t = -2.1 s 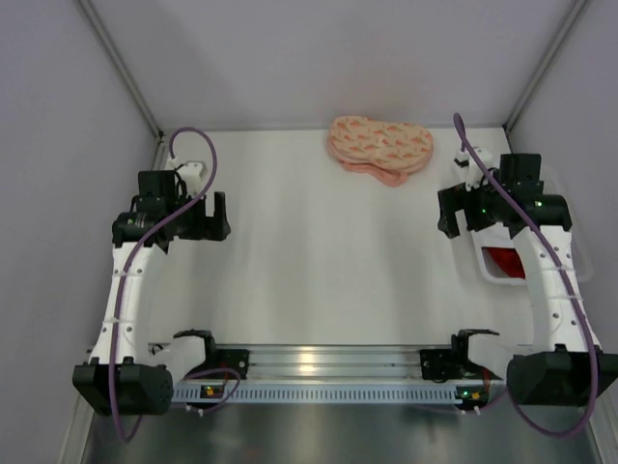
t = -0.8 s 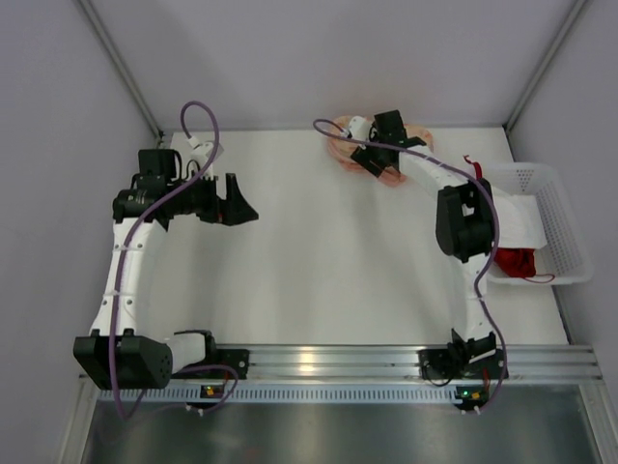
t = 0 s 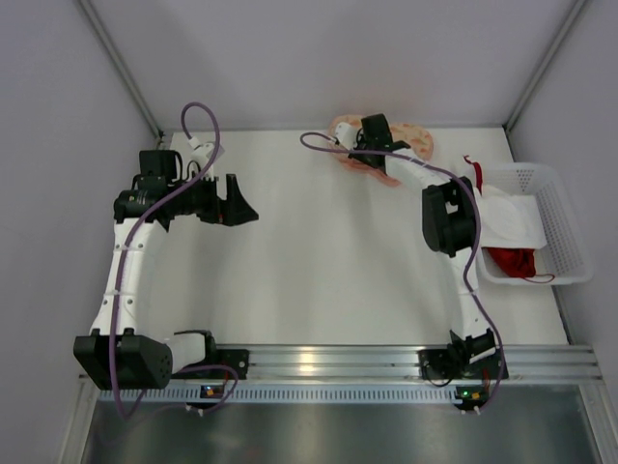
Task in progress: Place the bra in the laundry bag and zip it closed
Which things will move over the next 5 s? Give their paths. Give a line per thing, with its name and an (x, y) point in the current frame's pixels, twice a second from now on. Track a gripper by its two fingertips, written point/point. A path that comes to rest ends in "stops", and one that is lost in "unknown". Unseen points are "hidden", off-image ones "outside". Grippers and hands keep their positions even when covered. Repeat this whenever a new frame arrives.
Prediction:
peach patterned laundry bag: (380, 144) (379, 141) (368, 154) (331, 228) (323, 259) (321, 261) (317, 256) (321, 243) stops
robot's left gripper: (234, 211)/(257, 215) (228, 208)/(253, 213) (213, 202)/(243, 206) (199, 206)/(232, 205) (187, 209)/(217, 202) (189, 210)/(219, 202) (192, 212)/(222, 207) (201, 225)/(228, 225) (206, 223)/(234, 234) (238, 239)/(256, 252) (261, 257)/(271, 266)
robot's right gripper: (368, 155)/(368, 155) (376, 127)/(376, 127) (385, 105)/(385, 105) (322, 233)/(322, 233) (300, 267)/(303, 261) (304, 270)/(304, 270) (312, 223)/(312, 223) (330, 180)/(339, 158) (357, 180)/(383, 151) (448, 211)/(481, 199) (476, 204)/(497, 203)

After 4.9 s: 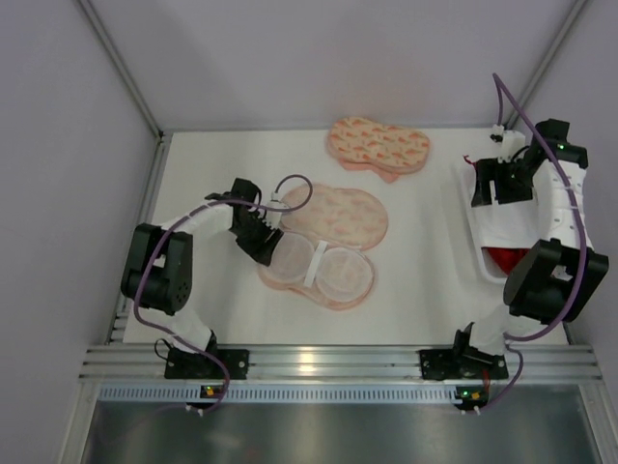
white bra: (508, 218) (508, 218) (507, 217) (503, 205) (495, 197) (501, 209) (503, 213) (504, 215) (504, 215) (505, 214) (499, 208)
robot's left gripper: (259, 253)/(270, 264) (259, 257)/(273, 270) (259, 248)/(275, 262) (259, 236)/(276, 249) (259, 232)/(277, 246) (266, 222)/(283, 236) (269, 215)/(286, 228) (269, 214)/(287, 227) (268, 214)/(286, 227) (268, 213)/(285, 227) (269, 204)/(287, 218)
robot's right gripper: (474, 205)/(498, 203) (480, 204)/(493, 203) (480, 209)/(480, 209) (502, 180)/(502, 180) (493, 173)/(494, 173) (484, 195)/(484, 195) (486, 199)/(497, 200) (527, 209)/(537, 211) (524, 214)/(533, 215) (529, 212)/(529, 212) (554, 163)/(554, 163)

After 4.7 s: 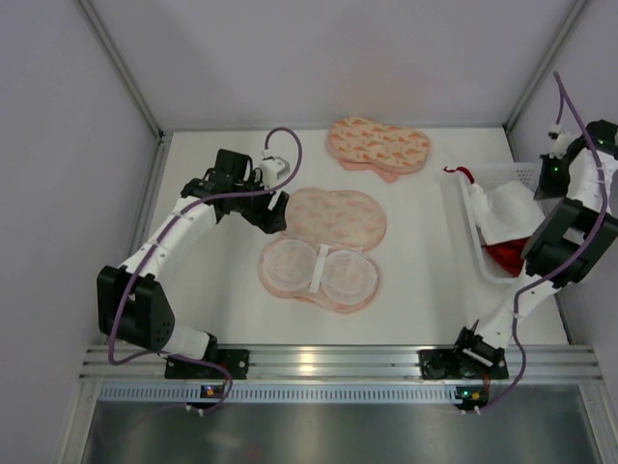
white bra: (507, 213) (493, 204) (478, 196) (457, 206) (451, 213) (447, 202) (452, 174) (442, 156) (412, 175) (381, 225) (357, 238)
robot's left gripper: (268, 213)/(285, 227) (274, 189)/(292, 203) (307, 167)/(324, 175) (381, 191)/(399, 190) (397, 198)/(414, 190) (426, 172)/(426, 172) (448, 133)/(448, 133) (446, 113)/(446, 113) (422, 115)/(422, 115) (405, 176)/(405, 176) (353, 195)/(353, 195)
robot's right gripper: (535, 198)/(535, 198) (553, 146)/(553, 146) (461, 171)/(461, 171) (425, 191)/(425, 191) (408, 205)/(408, 205) (445, 184)/(464, 184) (477, 209)/(506, 207) (484, 206)/(512, 206) (474, 196)/(498, 200) (449, 207)/(470, 208) (433, 220)/(455, 219)

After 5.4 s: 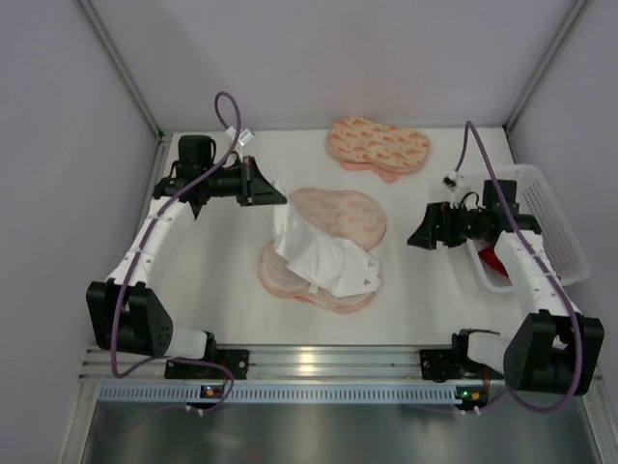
white bra: (321, 254) (313, 259) (313, 260) (313, 260) (313, 256) (317, 249) (329, 260) (330, 266) stops
robot's left gripper: (287, 199)/(287, 199) (273, 230)/(273, 230) (273, 235)/(273, 235) (273, 235)/(273, 235) (273, 235)/(273, 235) (272, 228)/(272, 228) (274, 236)/(274, 236) (271, 240)/(271, 240) (270, 240)/(274, 240) (265, 245)/(273, 247) (270, 256)/(275, 257)
robot's right gripper: (408, 241)/(429, 237) (377, 261)/(392, 252) (355, 267)/(368, 249) (355, 270)/(361, 258) (363, 253)/(363, 253) (373, 252)/(373, 251) (397, 272)/(397, 272) stops

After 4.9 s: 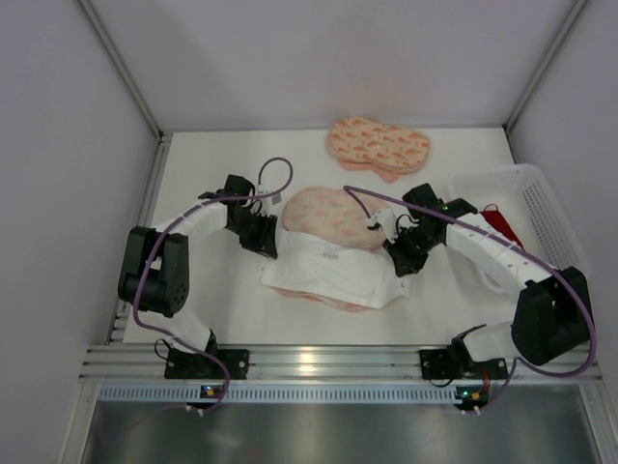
robot's left gripper: (270, 255)/(277, 256) (266, 260)/(266, 260) (275, 241)/(275, 241) (312, 257)/(312, 257) (309, 258)/(316, 260) (308, 250)/(316, 253) (296, 238)/(304, 240) (284, 232)/(292, 234) (273, 239)/(282, 240) (271, 243)/(281, 245) (270, 237)/(280, 241)
robot's right gripper: (398, 274)/(398, 274) (399, 274)/(399, 274) (399, 274)/(399, 274) (399, 274)/(399, 274) (405, 281)/(418, 261) (412, 291)/(420, 276) (413, 281)/(413, 281) (394, 259)/(394, 259) (356, 267)/(356, 267) (345, 269)/(352, 259) (366, 217)/(380, 206)

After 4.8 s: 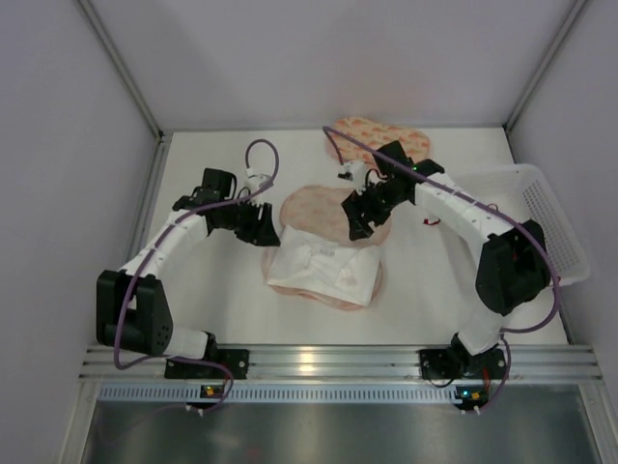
peach patterned laundry bag: (328, 247) (328, 247) (328, 247) (330, 247) (332, 247) (343, 247) (350, 245) (361, 247) stops
white bra: (324, 267) (324, 267) (324, 267) (326, 269) (329, 271) (334, 268) (340, 258) stops
robot's left gripper: (270, 239)/(280, 243) (272, 235)/(282, 238) (270, 242)/(280, 244) (265, 253)/(273, 259) (274, 291)/(277, 301) (281, 285)/(286, 291) (289, 247)/(297, 251) (289, 239)/(299, 242) (281, 242)/(292, 244) (277, 264)/(287, 263) (292, 250)/(300, 246)
robot's right gripper: (351, 238)/(364, 223) (367, 199)/(378, 191) (364, 196)/(375, 187) (367, 195)/(367, 195) (374, 190)/(374, 190) (374, 206)/(374, 206) (354, 228)/(354, 228) (321, 255)/(321, 254) (394, 204)/(406, 199) (406, 219)/(415, 214) (406, 221)/(406, 221)

